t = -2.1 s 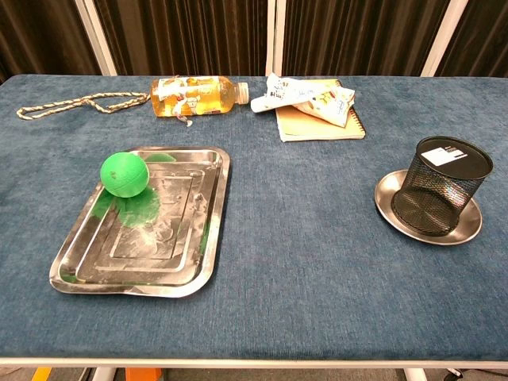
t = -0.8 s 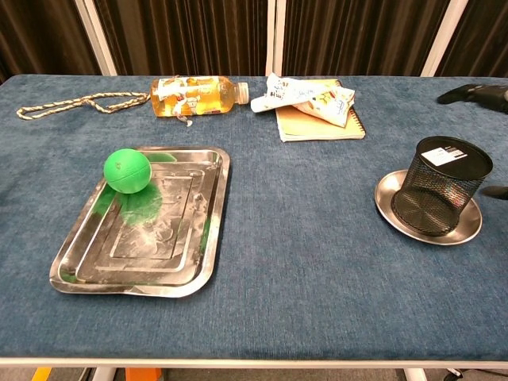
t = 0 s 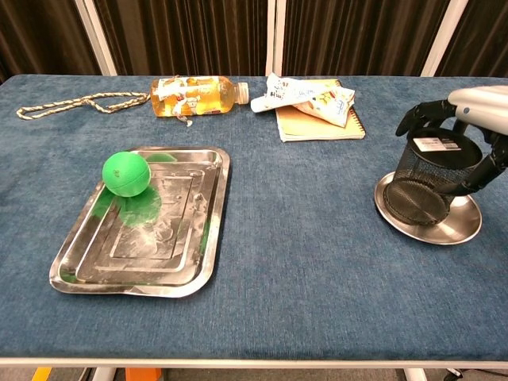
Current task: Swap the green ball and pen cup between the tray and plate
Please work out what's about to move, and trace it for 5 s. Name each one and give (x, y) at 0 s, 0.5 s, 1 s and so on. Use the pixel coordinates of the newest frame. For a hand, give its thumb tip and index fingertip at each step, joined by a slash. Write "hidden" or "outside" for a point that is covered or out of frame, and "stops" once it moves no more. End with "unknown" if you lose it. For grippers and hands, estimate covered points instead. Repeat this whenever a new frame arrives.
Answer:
green ball: (126, 174) (126, 171) (125, 172) (126, 173) (128, 173) (126, 174) (126, 174) (122, 177) (118, 180) (121, 178) (174, 177)
black mesh pen cup: (431, 175) (390, 142) (308, 128) (274, 138) (271, 144) stops
left robot hand: outside outside outside outside outside (36, 193)/(66, 95) (89, 203)/(125, 124) (117, 206)/(152, 149) (122, 204)/(153, 161) (128, 200)/(151, 166) (179, 204)/(204, 168)
right robot hand: (441, 191)/(398, 133) (396, 156)/(360, 99) (311, 140)/(278, 92) (281, 152)/(243, 96) (341, 168)/(302, 88) (480, 180)/(461, 93) outside outside outside outside outside

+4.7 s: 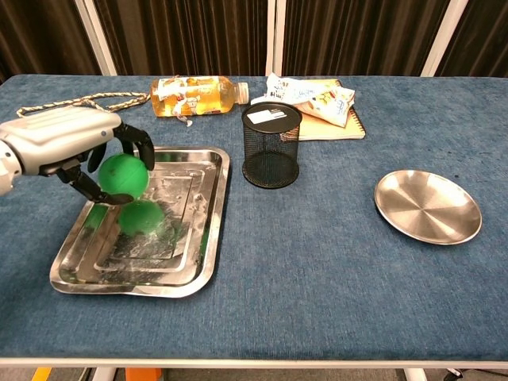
green ball: (123, 177) (208, 178) (258, 201) (298, 221) (297, 217) stops
black mesh pen cup: (271, 144) (271, 144) (271, 144) (271, 144) (271, 144) (271, 144) (271, 144) (271, 144) (271, 144) (271, 144) (264, 121)
left robot hand: (132, 198)/(151, 167) (211, 208)/(239, 169) (261, 230)/(290, 196) (302, 250)/(331, 220) (299, 250)/(345, 208) (301, 248)/(352, 201) (251, 184)/(286, 138) (225, 138)/(256, 75) (260, 149)/(309, 66) (252, 167)/(302, 111) (255, 139)/(288, 94)

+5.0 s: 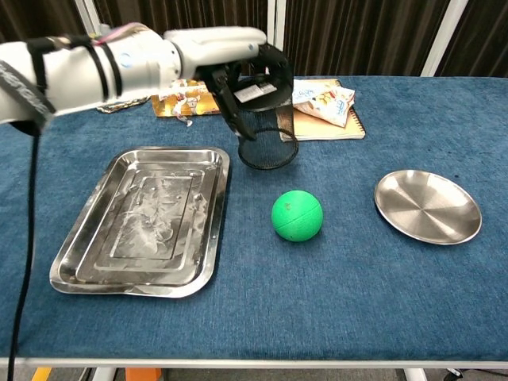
green ball: (297, 216) (297, 216) (297, 216) (297, 216) (297, 216) (297, 216) (297, 216) (298, 214) (369, 164) (418, 190) (437, 197)
black mesh pen cup: (264, 121) (177, 149) (156, 169) (155, 173) stops
left robot hand: (255, 139)/(288, 94) (166, 171)/(205, 118) (144, 190)/(186, 132) (80, 169)/(119, 84) outside outside outside outside outside outside outside
right robot hand: outside outside outside outside (422, 179)/(364, 75) (349, 224)/(286, 131) (305, 248)/(252, 186) (306, 243)/(272, 203) (372, 194)/(344, 151) (420, 215)/(394, 175) (455, 224)/(415, 130)

